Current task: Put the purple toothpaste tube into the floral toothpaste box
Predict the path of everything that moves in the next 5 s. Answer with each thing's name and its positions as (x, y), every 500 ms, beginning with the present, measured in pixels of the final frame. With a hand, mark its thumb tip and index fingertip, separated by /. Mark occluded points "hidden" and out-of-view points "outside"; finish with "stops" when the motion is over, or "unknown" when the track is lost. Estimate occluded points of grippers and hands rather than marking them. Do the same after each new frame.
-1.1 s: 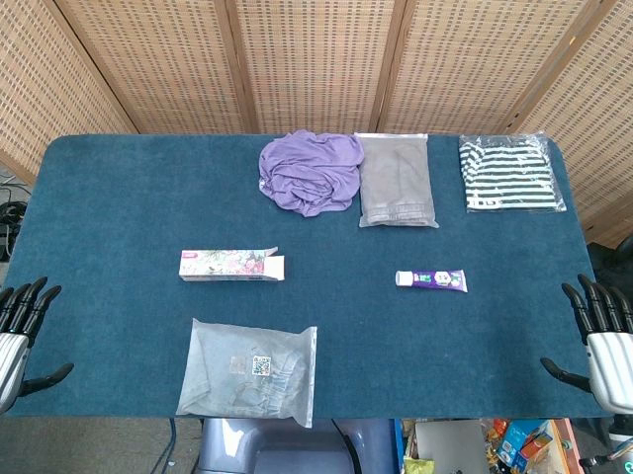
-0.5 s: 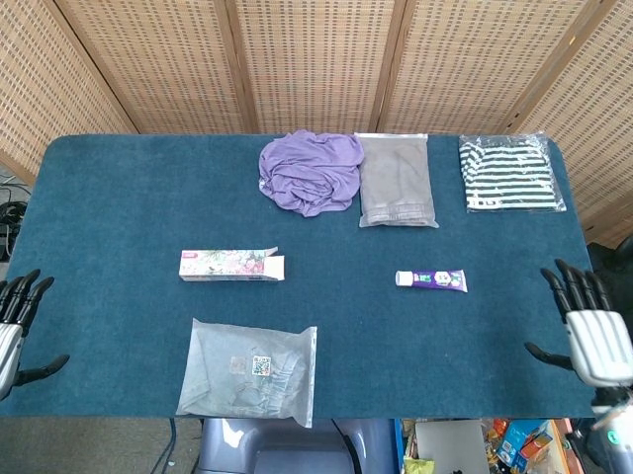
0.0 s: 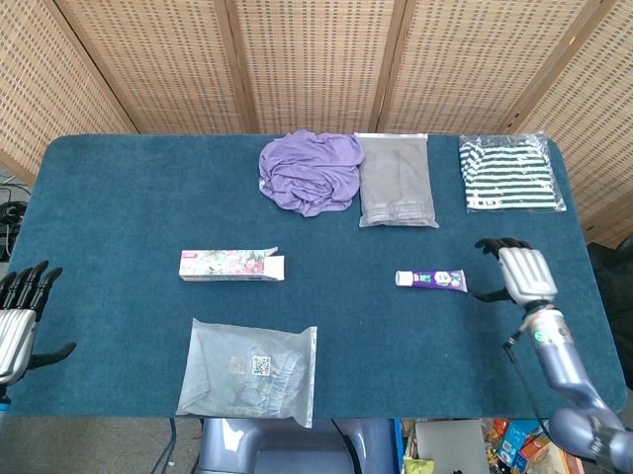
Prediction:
purple toothpaste tube: (431, 279) (431, 279) (431, 279) (431, 279) (432, 280) (438, 278) (451, 274) (453, 276) (457, 270) (461, 248) (443, 231)
floral toothpaste box: (230, 265) (230, 265) (230, 265) (230, 265) (230, 265) (230, 265) (230, 265) (230, 265) (237, 262) (273, 251) (316, 243)
left robot hand: (75, 344)/(62, 269) (75, 341)/(62, 266) (73, 341)/(60, 265) (73, 339)/(59, 265) (75, 338)/(62, 263) (106, 321)/(102, 249) (173, 285)/(190, 219) (225, 284)/(249, 224) (229, 282)/(242, 238) (264, 272)/(270, 232) (307, 265)/(312, 224)
right robot hand: (473, 293)/(476, 245) (446, 291)/(445, 253) (438, 292)/(436, 259) (433, 293)/(430, 264) (431, 291)/(428, 267) (438, 289)/(436, 264) (449, 282)/(447, 259) (450, 284)/(448, 260) (455, 279)/(451, 253) (455, 259)/(443, 231) (430, 244)/(414, 217)

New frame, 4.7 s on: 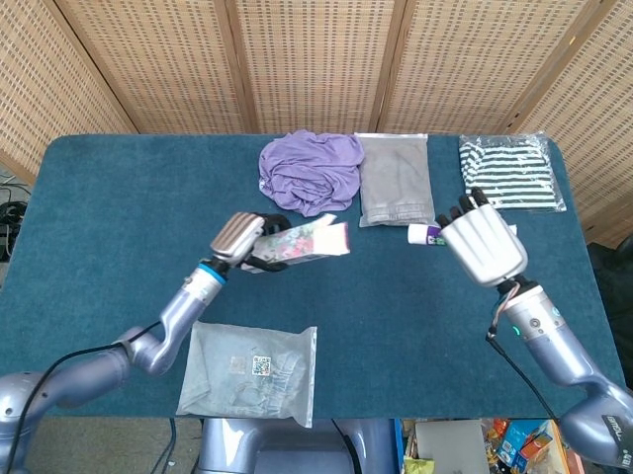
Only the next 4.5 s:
purple toothpaste tube: (463, 235) (430, 229) (418, 237) (407, 244) (394, 236) hidden hidden hidden hidden hidden
floral toothpaste box: (294, 245) (331, 242) (338, 242) (342, 244) (346, 242) (346, 236) (308, 244) (266, 265) (250, 279) (250, 279)
left robot hand: (286, 267)/(290, 226) (321, 264)/(327, 223) (331, 264)/(336, 224) (337, 266)/(343, 224) (341, 263)/(346, 220) (340, 260)/(341, 216) (296, 265)/(302, 225) (250, 282)/(262, 245) (235, 297)/(258, 239) (186, 298)/(191, 230)
right robot hand: (453, 247)/(438, 219) (415, 243)/(399, 216) (401, 248)/(385, 226) (386, 254)/(373, 235) (371, 248)/(355, 201) (417, 222)/(402, 159) (501, 214)/(491, 141) (519, 256)/(515, 185) (498, 297)/(498, 229) (509, 336)/(519, 264)

